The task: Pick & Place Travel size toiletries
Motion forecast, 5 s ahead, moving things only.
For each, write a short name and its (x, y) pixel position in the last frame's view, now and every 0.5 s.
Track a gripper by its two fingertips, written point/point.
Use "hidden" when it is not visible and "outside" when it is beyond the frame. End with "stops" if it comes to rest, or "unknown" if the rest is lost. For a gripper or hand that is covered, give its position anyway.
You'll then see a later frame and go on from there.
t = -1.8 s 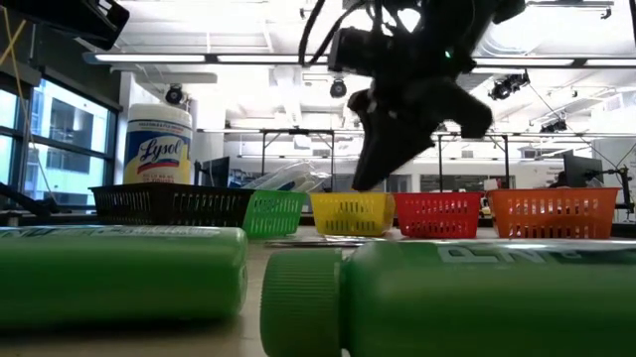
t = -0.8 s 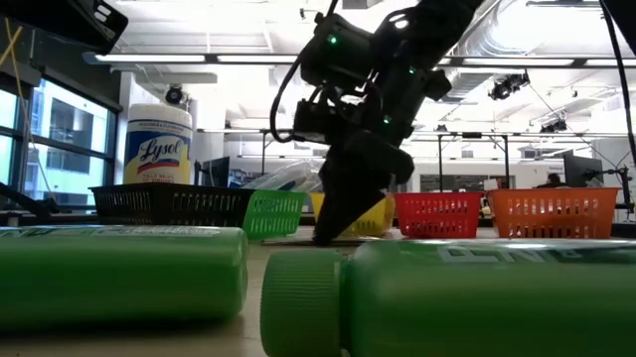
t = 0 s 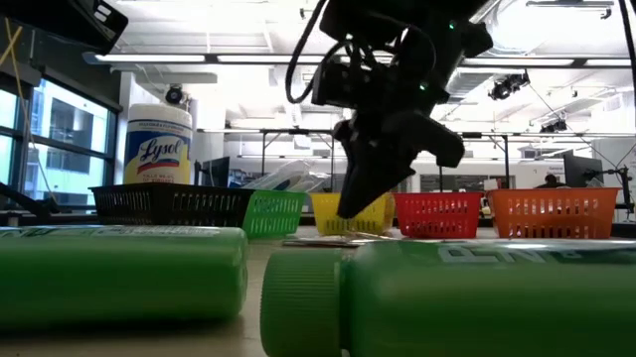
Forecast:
dark comb in clear wrapper: (341, 240) (341, 240) (337, 240) (333, 241) (328, 241) (334, 236) (352, 212) (389, 156) (462, 183) hidden hidden
robot's left gripper: (108, 43)/(108, 43) (108, 43)/(108, 43) (106, 47)/(106, 47) (106, 47)/(106, 47) (106, 48)/(106, 48) (106, 48)/(106, 48) (106, 48)/(106, 48) (104, 50)/(104, 50) stops
robot's right gripper: (345, 221)/(345, 221) (363, 227)/(361, 226) (367, 233)/(360, 232) (359, 254)/(356, 251) (356, 256)/(356, 256) (351, 239)/(351, 239) (351, 206)/(351, 206) (389, 134)/(389, 134) (441, 105)/(441, 105) (435, 160)/(435, 160) (458, 213)/(458, 213)

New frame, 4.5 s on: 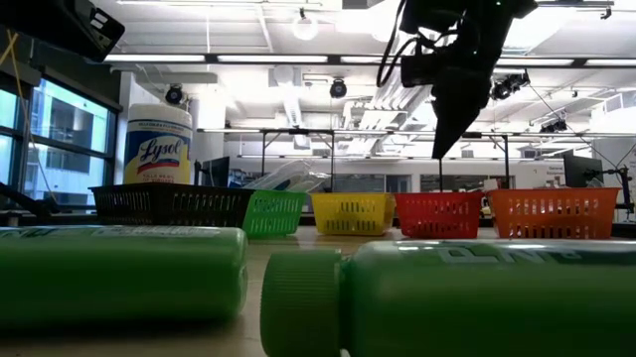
robot's left gripper: (102, 55)/(102, 55) (102, 54)/(102, 54) (102, 55)/(102, 55) (107, 55)/(107, 55) (107, 55)/(107, 55) (107, 55)/(107, 55) (108, 53)/(108, 53) (108, 52)/(108, 52) (108, 59)/(108, 59) (126, 63)/(126, 63) outside
robot's right gripper: (435, 161)/(435, 161) (459, 218)/(459, 217) (436, 176)/(436, 176) (450, 9)/(450, 9) (495, 31)/(495, 31) (503, 71)/(503, 71) (515, 50)/(514, 50) (544, 49)/(543, 50) (557, 68)/(556, 68) (556, 70)/(556, 71) (566, 97)/(566, 97)

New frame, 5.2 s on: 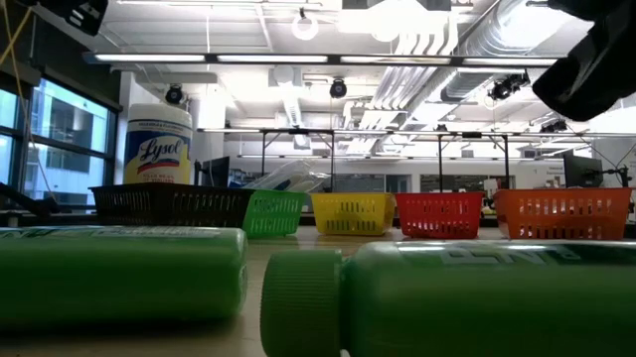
red toothbrush in clear wrapper: hidden hidden hidden hidden hidden hidden (406, 94) (340, 101) (275, 109) (262, 98) (264, 82)
robot's left gripper: outside outside (107, 20)/(107, 20) (114, 12)/(114, 12) (113, 14)/(113, 14) (113, 14)/(113, 14) outside outside outside outside (209, 36)/(179, 21)
robot's right gripper: (575, 96)/(575, 97) outside outside outside outside outside (373, 103)/(373, 104) (271, 95)/(271, 95) (237, 110)/(237, 110) (247, 80)/(247, 81) (240, 75)/(240, 76)

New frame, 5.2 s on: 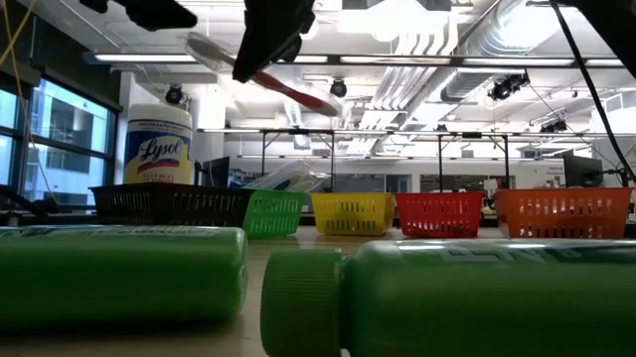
red toothbrush in clear wrapper: (264, 76) (241, 44) (213, 15) (205, 7) (204, 5) (199, 16) (203, 39) (232, 99) (222, 157) (238, 164) (251, 143)
robot's left gripper: (199, 21)/outside (187, 37)/(158, 17) (193, 3)/outside outside outside outside outside outside outside stops
robot's right gripper: (241, 77)/(241, 78) (211, 39)/(212, 40) outside outside outside outside (193, 14)/(193, 15) (224, 92)/(224, 92) (211, 155)/(211, 155) (235, 176)/(236, 176) (236, 127)/(237, 127)

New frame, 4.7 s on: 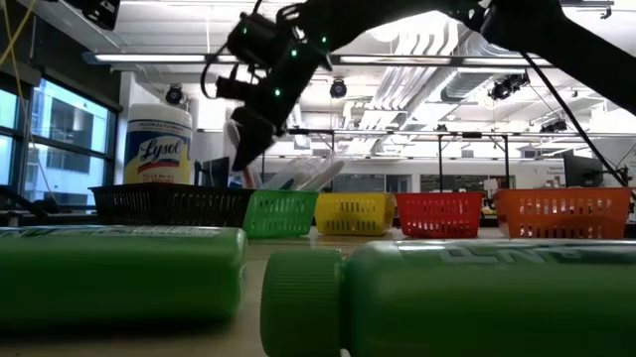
red toothbrush in clear wrapper: (244, 167) (260, 131) (255, 147) (256, 161) (261, 172) (265, 182) stops
robot's left gripper: outside outside outside outside outside outside (133, 12)/(132, 12) (133, 2)/(133, 2) (132, 9)/(132, 9) (144, 39)/(144, 39) (203, 66)/(177, 39)
robot's right gripper: (236, 171)/(237, 171) (253, 118)/(253, 118) (249, 149)/(249, 149) (236, 166)/(241, 167) (246, 82)/(254, 91) outside outside outside (539, 12)/(539, 13) (544, 43)/(543, 43) (545, 44)/(544, 44)

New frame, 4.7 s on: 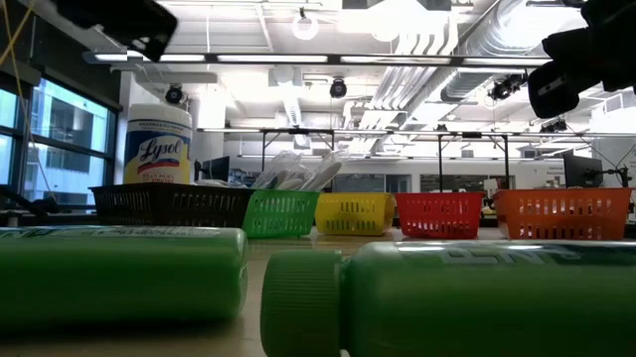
green shampoo bottle: (84, 279) (84, 279) (84, 279) (113, 277) (200, 263) (191, 267) (196, 246) (214, 137) (202, 76) (170, 46) (183, 47)
robot's left gripper: (165, 27)/(157, 22) (205, 89)/(163, 49) (179, 192)/(111, 159) (135, 294)/(14, 311) (218, 274)/(149, 295) (223, 281)/(120, 299) (267, 265)/(171, 287) (208, 262)/(164, 267) (254, 12)/(240, 3) (156, 58)/(147, 50) (189, 20)/(185, 12)
robot's right gripper: (544, 43)/(543, 43) (548, 43)/(547, 44) (553, 52)/(552, 52) (551, 57)/(550, 58) (551, 58)/(550, 59) (551, 64)/(550, 65) stops

